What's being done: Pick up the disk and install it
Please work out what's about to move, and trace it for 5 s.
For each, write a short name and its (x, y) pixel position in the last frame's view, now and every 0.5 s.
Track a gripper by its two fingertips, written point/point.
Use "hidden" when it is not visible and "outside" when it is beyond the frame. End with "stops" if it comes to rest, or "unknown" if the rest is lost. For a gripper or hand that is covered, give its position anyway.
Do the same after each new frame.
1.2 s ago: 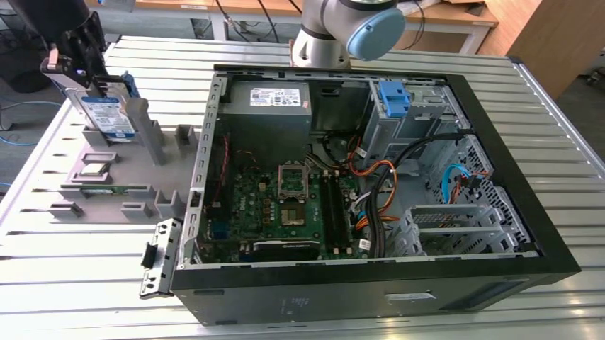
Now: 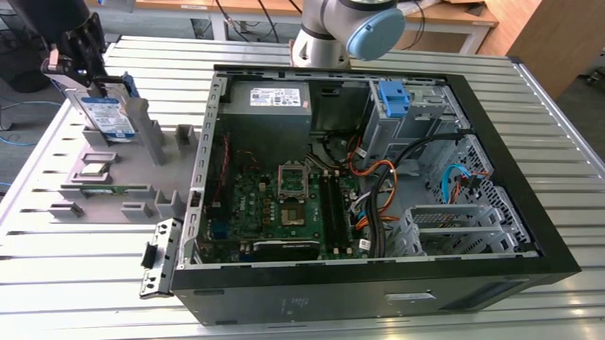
hard disk in blue caddy: (111, 112) (111, 112) (111, 112) (111, 112) (111, 112) (109, 110) (108, 109) (108, 109) (107, 107) (105, 103) (102, 97)
gripper: (105, 88)/(99, 102) (105, 90)/(100, 101) (105, 90)/(100, 101) (105, 90)/(100, 101) (105, 90)/(100, 101) (102, 85)/(97, 96) (102, 85)/(97, 96) (102, 85)/(97, 96) (102, 84)/(97, 95) (99, 80)/(94, 91) (96, 73)/(91, 85)

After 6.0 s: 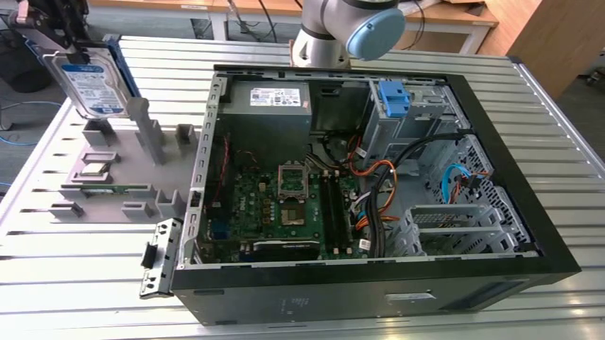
hard disk in blue caddy: (95, 83) (91, 77) (88, 71) (85, 66) (82, 60) (79, 55) (77, 52) (75, 48) (74, 46) stops
gripper: (87, 56)/(81, 67) (81, 45)/(75, 56) (79, 41)/(73, 52) (78, 39)/(72, 50) (74, 31)/(68, 43) (70, 24)/(63, 35) (66, 16)/(59, 27) (66, 14)/(59, 26) stops

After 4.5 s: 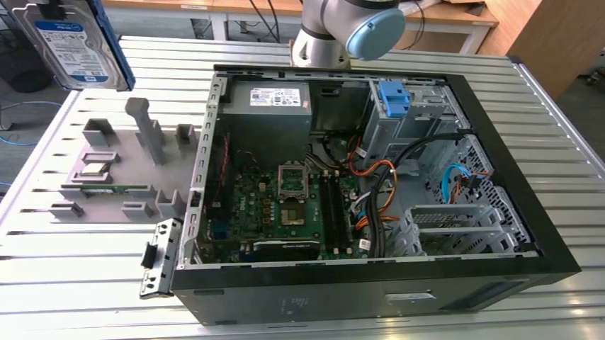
hard disk in blue caddy: (74, 45) (73, 44) (72, 42) (71, 41) (71, 41) (70, 39) (69, 37) (67, 34) (64, 29) (62, 25) (61, 25)
gripper: (65, 13)/(58, 24) (64, 11)/(56, 22) (63, 9)/(56, 21) (63, 8)/(55, 19) (62, 8)/(55, 19) (61, 6)/(54, 17) (60, 4)/(52, 15) outside/(50, 11) outside/(47, 5) outside outside

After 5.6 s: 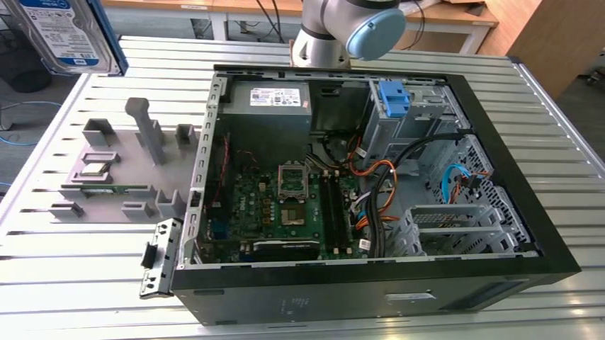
hard disk in blue caddy: (61, 25) (61, 26) (61, 26) (65, 26) (72, 27) (78, 27) (80, 27) (79, 25) (77, 20) stops
gripper: outside outside/(42, 0) outside/(43, 1) outside/(48, 1) outside/(55, 1) outside/(62, 1) outside/(65, 1) outside outside stops

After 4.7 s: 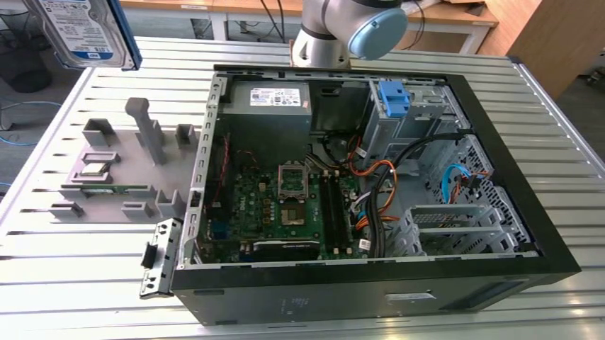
hard disk in blue caddy: (77, 18) (78, 18) (81, 19) (84, 19) (85, 18) (84, 17) (84, 16) (83, 15) (85, 15) (88, 15) (90, 16)

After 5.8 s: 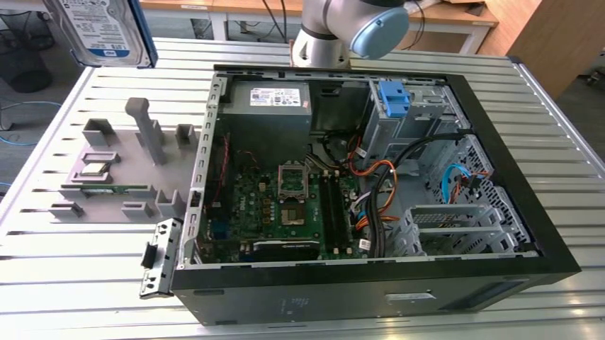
hard disk in blue caddy: (95, 16) (95, 18) (97, 20) (106, 20) (113, 21) (116, 21) stops

